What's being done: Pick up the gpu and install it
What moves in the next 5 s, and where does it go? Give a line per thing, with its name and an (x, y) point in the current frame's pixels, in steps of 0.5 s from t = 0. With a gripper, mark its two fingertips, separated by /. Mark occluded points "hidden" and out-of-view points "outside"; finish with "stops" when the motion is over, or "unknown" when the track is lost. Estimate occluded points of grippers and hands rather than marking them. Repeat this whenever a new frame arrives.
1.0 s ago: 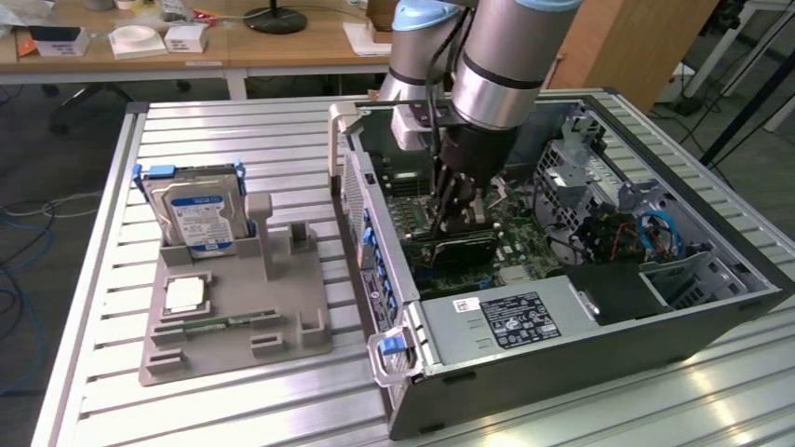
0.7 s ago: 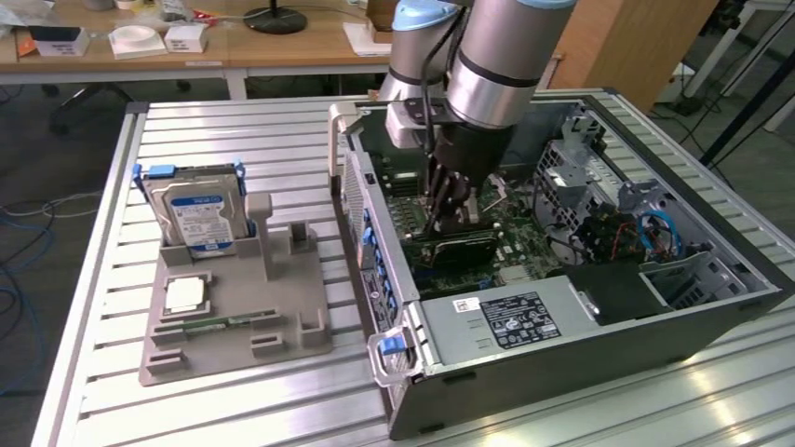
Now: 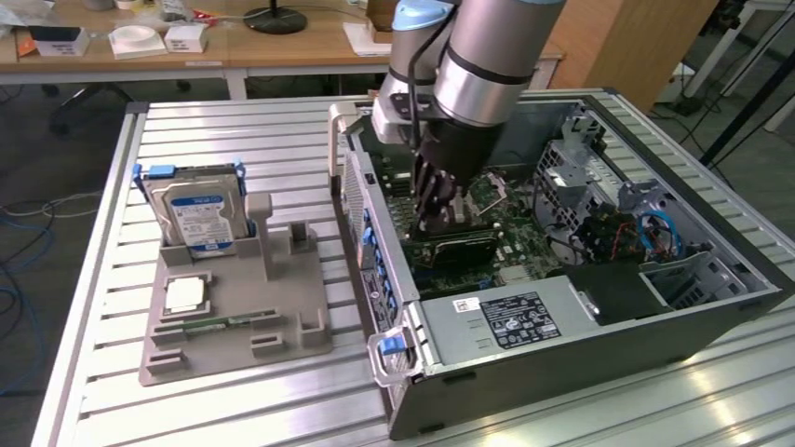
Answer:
gripper: (417, 237)/(418, 238) (407, 237)/(408, 237) (402, 235)/(402, 236) (398, 235)/(398, 235) (397, 235)/(397, 236) (397, 230)/(397, 231) (393, 231)/(393, 231) (393, 235)/(393, 235) (394, 226)/(394, 226) stops

